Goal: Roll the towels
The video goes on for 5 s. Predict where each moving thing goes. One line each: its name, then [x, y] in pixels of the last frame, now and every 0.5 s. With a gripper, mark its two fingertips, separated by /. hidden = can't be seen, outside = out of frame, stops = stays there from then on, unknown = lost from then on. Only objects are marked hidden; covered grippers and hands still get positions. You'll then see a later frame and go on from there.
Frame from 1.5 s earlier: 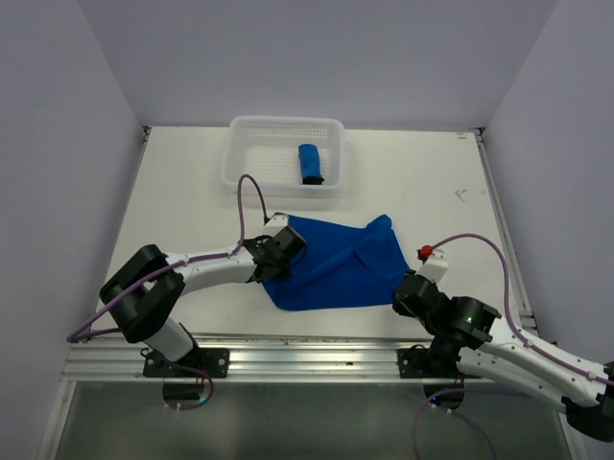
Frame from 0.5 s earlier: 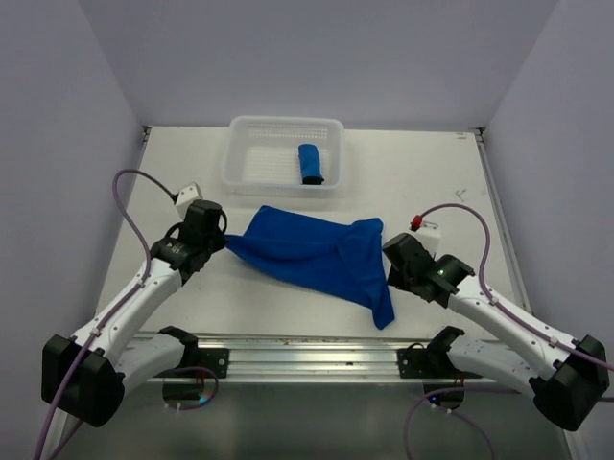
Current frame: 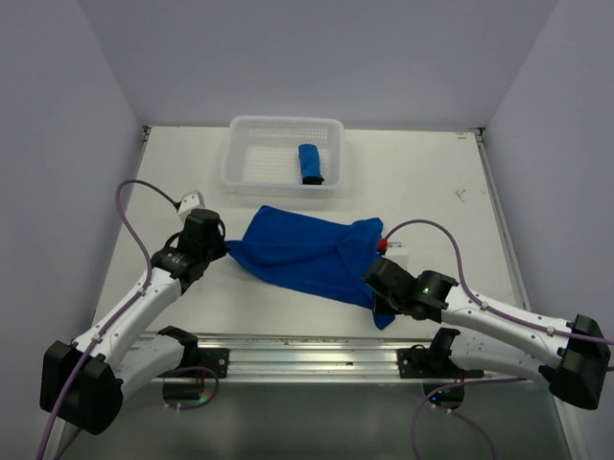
blue towel with white tag: [320, 258] [319, 257] [317, 255] [315, 254] [289, 223] [283, 200] [290, 217] [306, 251] [315, 267] [318, 271] [315, 272]
robot's left gripper: [222, 242]/[222, 242] [221, 241]/[221, 241] [220, 241]/[220, 241] [215, 230]/[215, 230] [180, 193]/[180, 193] [174, 156]/[174, 156] [175, 168]/[175, 168] [194, 236]/[194, 236] [198, 258]/[198, 258] [199, 257]/[199, 257] [189, 263]/[205, 250]
robot's right gripper: [374, 303]/[381, 303] [376, 326]/[388, 324] [375, 324]/[379, 323] [374, 297]/[374, 297] [409, 212]/[409, 212] [388, 157]/[388, 157] [415, 184]/[415, 184] [419, 254]/[419, 254] [409, 290]/[413, 300] [407, 288]/[418, 299] [404, 244]/[418, 253]

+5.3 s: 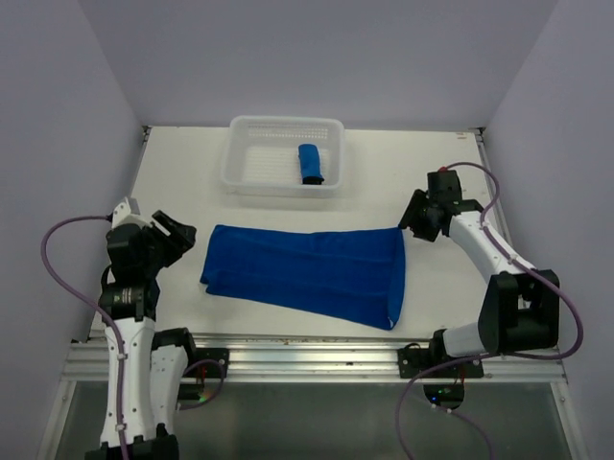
blue towel with white tag: [312, 273] [312, 273] [312, 273] [312, 273] [312, 273] [311, 272] [309, 269] [305, 253] [307, 250] [309, 254] [309, 261]
robot's left gripper: [177, 242]/[194, 229] [212, 232]/[225, 224] [206, 220]/[220, 213] [213, 229]/[224, 224] [216, 228]/[218, 227] [217, 223]/[217, 223] [218, 215]/[218, 215] [213, 200]/[213, 200] [205, 198]/[205, 198] [204, 211]/[204, 211] [203, 220]/[203, 220]
robot's right gripper: [400, 227]/[414, 234] [395, 214]/[407, 220] [393, 215]/[405, 219] [392, 215]/[403, 219] [393, 218]/[403, 221] [396, 224]/[407, 227] [401, 231]/[402, 231] [408, 202]/[408, 202] [417, 208]/[417, 208] [419, 215]/[419, 215] [420, 228]/[420, 228]

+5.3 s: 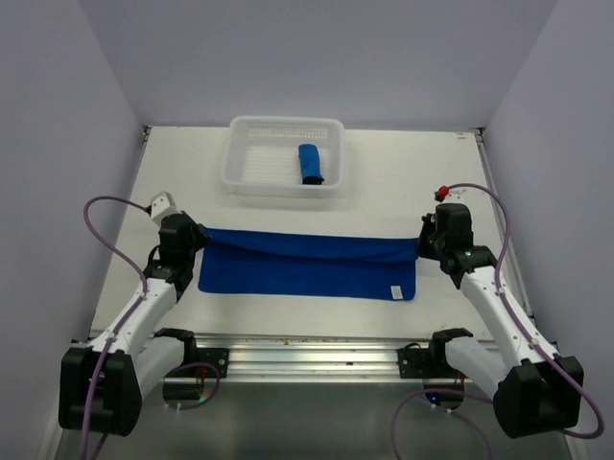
robot's left gripper: [200, 228]/[200, 228] [200, 239]/[200, 239] [200, 245]/[200, 245] [196, 254]/[204, 248] [194, 243]/[205, 236] [197, 246]/[210, 238] stops
robot's right gripper: [418, 243]/[418, 243] [418, 256]/[418, 256] [413, 259]/[420, 260] [410, 255]/[418, 256] [402, 246]/[410, 248] [400, 242]/[405, 243] [403, 240]/[403, 240] [407, 251]/[407, 251] [406, 263]/[406, 263] [401, 276]/[401, 276] [411, 289]/[411, 289]

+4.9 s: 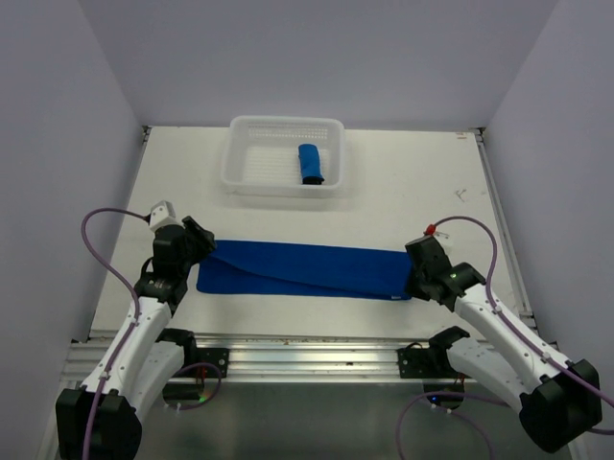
blue towel with white tag: [305, 270] [305, 271] [305, 271] [312, 272] [319, 272] [324, 272] [327, 272] [318, 270] [301, 271] [291, 272] [287, 274]
robot's left gripper: [197, 243]/[211, 234] [197, 243]/[212, 235] [205, 247]/[220, 239] [210, 247]/[224, 239] [215, 232]/[229, 225] [213, 223]/[232, 214] [212, 242]/[231, 232] [218, 260]/[236, 250] stops
robot's right gripper: [410, 289]/[410, 289] [406, 288]/[415, 291] [401, 281]/[418, 289] [401, 289]/[416, 299] [415, 286]/[415, 286] [452, 265]/[452, 265] [403, 246]/[403, 246] [347, 237]/[347, 237] [287, 248]/[287, 248] [252, 252]/[252, 252] [251, 260]/[251, 260]

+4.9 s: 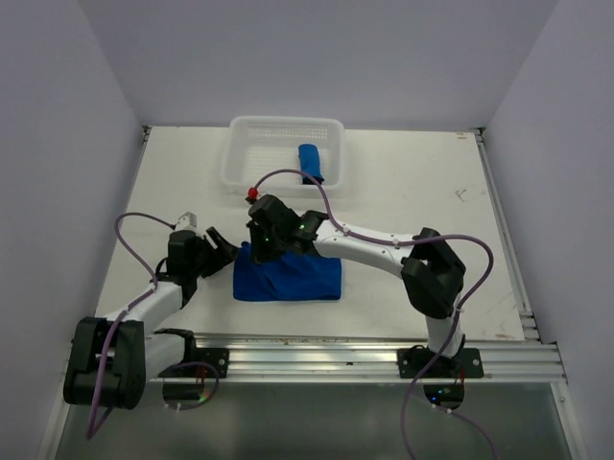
blue towel with white tag: [287, 273] [287, 275] [287, 275] [287, 275] [287, 275] [294, 276] [311, 279] [320, 281] stops
robot's left gripper: [221, 260]/[237, 249] [218, 256]/[234, 245] [218, 252]/[233, 240] [228, 261]/[240, 254] [238, 271]/[245, 267] [236, 274]/[242, 270] [244, 271]/[247, 269] [277, 262]/[280, 261] [337, 257]/[337, 257] [351, 276]/[351, 276] [353, 278]/[353, 278]
robot's right gripper: [252, 259]/[252, 259] [240, 267]/[245, 266] [266, 249]/[275, 248] [345, 266]/[353, 267] [335, 286]/[345, 289] [334, 289]/[336, 290] [362, 296]/[362, 296] [372, 296]/[372, 296] [369, 288]/[369, 288] stops

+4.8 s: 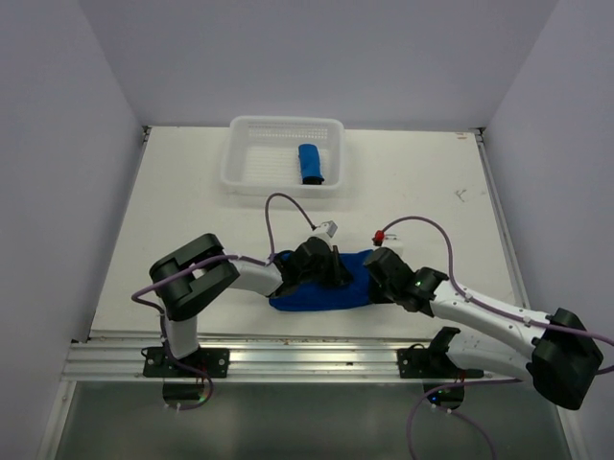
blue towel with white tag: [321, 281] [319, 281] [317, 281] [316, 282] [315, 282] [314, 282] [313, 282] [306, 281] [303, 282] stops
robot's left gripper: [352, 278]/[352, 278] [353, 278]/[353, 278] [351, 279]/[351, 279] [348, 278]/[348, 278] [347, 278]/[347, 278] [350, 295]/[350, 295] [349, 301]/[349, 301] [338, 305]/[338, 305] [331, 309]/[331, 309] [312, 304]/[332, 305] [317, 304]/[333, 305]
robot's right gripper: [370, 292]/[370, 292] [363, 288]/[363, 288] [358, 286]/[362, 286] [357, 286]/[358, 286] [355, 287]/[357, 287] [357, 289]/[359, 288] [347, 292]/[348, 292] [335, 297]/[338, 297] [325, 296]/[334, 297] [319, 294]/[334, 297] [318, 293]/[332, 297]

